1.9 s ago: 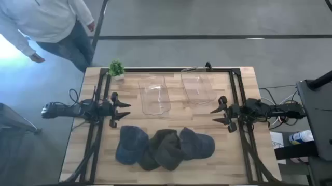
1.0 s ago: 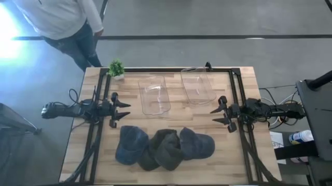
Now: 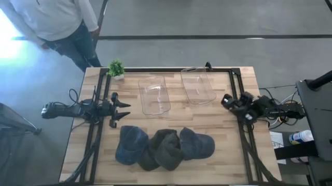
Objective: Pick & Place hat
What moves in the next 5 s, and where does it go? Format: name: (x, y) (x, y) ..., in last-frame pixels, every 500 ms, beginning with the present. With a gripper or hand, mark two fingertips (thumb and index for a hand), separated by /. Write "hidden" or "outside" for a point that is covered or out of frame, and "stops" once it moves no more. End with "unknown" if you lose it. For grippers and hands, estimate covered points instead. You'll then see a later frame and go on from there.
blue cap: (197, 145) (197, 145) (197, 145) (197, 145) (197, 145) (192, 149) (196, 126) (200, 103) (203, 85) (201, 88) (198, 91)
blue cap: (131, 145) (131, 145) (131, 145) (131, 145) (131, 145) (129, 145) (126, 145) (122, 145) (119, 145) stops
black cap: (169, 151) (169, 151) (169, 151) (169, 151) (169, 151) (166, 154) (163, 147) (160, 140) (158, 135) stops
black cap: (155, 150) (155, 150) (155, 150) (155, 150) (155, 150) (153, 151) (150, 149) (147, 146) (145, 144) stops
hand on the left: (48, 47)/(49, 50) (43, 55)/(45, 59) (81, 58)/(82, 62) (126, 29)/(125, 34) (123, 46)/(121, 50) (202, 40)/(201, 44) outside outside outside outside outside
hand on the right: (93, 35)/(94, 37) (94, 28)/(95, 30) (96, 11)/(97, 14) outside outside outside outside outside outside outside outside
robot's right gripper: (231, 109)/(225, 105) (216, 104)/(212, 103) (218, 137)/(221, 136) (214, 143)/(219, 143) (207, 140)/(211, 141) (203, 143)/(204, 143) (198, 130)/(198, 130) (217, 87)/(217, 87) (207, 91)/(207, 91) (199, 97)/(202, 99) (206, 97)/(211, 97)

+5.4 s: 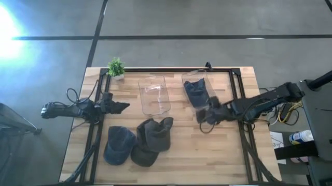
blue cap: (119, 145) (119, 145) (119, 145) (122, 146) (128, 148) (133, 149) (133, 150) (134, 150) (137, 147) (141, 144) (160, 133)
black cap: (158, 135) (158, 135) (158, 135) (164, 135) (174, 134) (182, 133) (182, 131) (183, 129) stops
black cap: (145, 144) (145, 144) (145, 144) (152, 144) (164, 145) (174, 146) (173, 142) (173, 138) stops
robot's left gripper: (130, 106)/(128, 105) (124, 126)/(126, 129) (113, 143)/(113, 149) (122, 146)/(122, 152) (140, 149)/(140, 155) (123, 145)/(123, 151) (126, 151)/(126, 157) (125, 149)/(126, 154) (132, 145)/(133, 150) (133, 150)/(133, 155) (131, 143)/(132, 150)
robot's right gripper: (198, 115)/(202, 114) (183, 143)/(186, 140) (172, 154)/(175, 151) (153, 151)/(157, 149) (160, 153)/(165, 150) (161, 154)/(166, 152) (151, 153)/(156, 152) (149, 147)/(152, 144) (147, 145)/(149, 141) (150, 138)/(150, 138) (160, 125)/(160, 125)

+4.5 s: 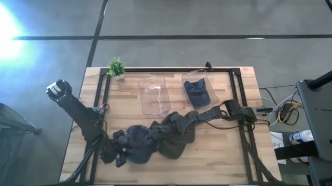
blue cap: (197, 94) (197, 94) (197, 94) (197, 94) (197, 94) (197, 94) (196, 95) (195, 98) (193, 101) stops
blue cap: (141, 144) (160, 133) (198, 94) (204, 85) (204, 88) (204, 92) (202, 94) (201, 97) (200, 100) stops
black cap: (183, 128) (183, 128) (183, 128) (183, 128) (183, 128) (183, 128) (183, 128) (182, 132) (182, 135) stops
black cap: (173, 136) (173, 136) (173, 136) (173, 136) (173, 136) (173, 136) (172, 137) (170, 140) (169, 143) stops
clear plastic bin: (200, 90) (200, 90) (200, 90) (200, 90) (199, 90) (199, 91) (198, 92) (197, 95) (196, 98) stops
robot's left gripper: (133, 150)/(133, 155) (131, 143)/(132, 150) (137, 129)/(139, 135) (139, 120)/(143, 125) (139, 120)/(143, 125) (143, 121)/(146, 126) (148, 122)/(152, 126) (155, 131)/(159, 134) (158, 132)/(161, 136) stops
robot's right gripper: (150, 138)/(150, 138) (160, 125)/(160, 125) (200, 92)/(200, 92) (204, 79)/(204, 79) (201, 100)/(201, 100) (198, 106)/(203, 103) (193, 116)/(197, 109) (190, 123)/(193, 115) (195, 112)/(200, 105) (192, 119)/(195, 112) (199, 117)/(205, 112)

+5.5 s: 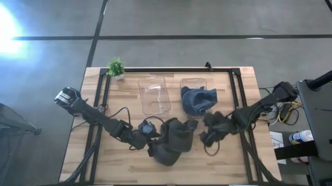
blue cap: (193, 101) (193, 101) (193, 101) (193, 101) (193, 101) (190, 96) (189, 94) stops
blue cap: (200, 101) (200, 101) (200, 101) (200, 101) (200, 101) (196, 96) (196, 94) stops
black cap: (182, 135) (182, 135) (182, 135) (182, 135) (181, 133) (177, 128) (177, 127) (178, 126) (178, 123) (171, 106) (157, 93)
clear plastic bin: (196, 98) (196, 98) (196, 98) (196, 98) (196, 98) (191, 93) (190, 91) stops
robot's left gripper: (162, 136)/(164, 141) (163, 142)/(165, 147) (170, 141)/(172, 148) (175, 139)/(175, 146) (175, 143)/(174, 149) (178, 147)/(177, 153) (182, 146)/(181, 153) (179, 141)/(179, 148) (159, 125)/(162, 133) (146, 117)/(149, 124) (136, 108)/(139, 115)
robot's right gripper: (199, 135)/(204, 127) (192, 148)/(195, 139) (192, 165)/(196, 159) (185, 160)/(190, 159) (180, 149)/(184, 150) (178, 141)/(182, 141) (181, 139)/(182, 139) (182, 143)/(183, 143) (185, 141)/(185, 141) (178, 121)/(178, 121) (162, 102)/(162, 102)

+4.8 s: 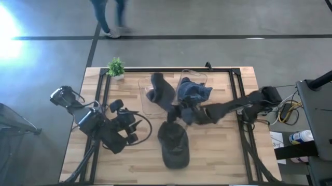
black cap: (162, 92) (150, 93) (153, 98) stops
black cap: (174, 145) (174, 145) (174, 145) (174, 145) (174, 145) (174, 145) (175, 144) (176, 143) (177, 142) (170, 118) (160, 95)
hand on the left: outside (144, 2)/(143, 4) (214, 5)/(212, 7) (273, 3)/(270, 6) (294, 8)/(289, 11) outside outside outside outside outside outside
robot's left gripper: (139, 112)/(142, 119) (135, 105)/(138, 112) (139, 110)/(140, 116) (145, 126)/(147, 131) (160, 143)/(161, 150) (169, 137)/(168, 144) (165, 145)/(163, 151) (170, 148)/(169, 155) (162, 136)/(164, 143) (145, 121)/(147, 128) (138, 117)/(140, 124)
robot's right gripper: (168, 106)/(168, 106) (154, 105)/(155, 105) (153, 114)/(156, 112) (165, 136)/(169, 131) (183, 166)/(187, 162) (178, 180)/(183, 178) (176, 165)/(180, 165) (177, 158)/(180, 157) (181, 154)/(182, 154) (171, 125)/(171, 125) (159, 104)/(159, 104)

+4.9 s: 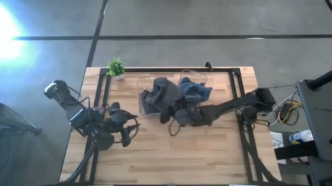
black cap: (154, 99) (153, 99) (152, 101) (150, 105) stops
black cap: (163, 95) (153, 96) (151, 98) (150, 102) (150, 104) (151, 104) stops
clear plastic bin: (152, 96) (152, 96) (150, 98) (149, 102) stops
robot's left gripper: (137, 117)/(140, 124) (135, 117)/(137, 124) (133, 115)/(136, 121) (136, 117)/(139, 122) (136, 116)/(139, 121) (137, 116)/(139, 122) (138, 119)/(140, 125) (145, 123)/(146, 129) (140, 104)/(140, 109) (133, 105)/(133, 108) (133, 105)/(132, 108)
robot's right gripper: (162, 105)/(162, 105) (150, 103)/(150, 103) (149, 108)/(151, 107) (148, 118)/(152, 113) (148, 122)/(153, 117) (159, 128)/(163, 123) (169, 134)/(172, 128) (187, 124)/(188, 119) (202, 124)/(200, 118) (207, 121)/(205, 116) (217, 116)/(214, 110)

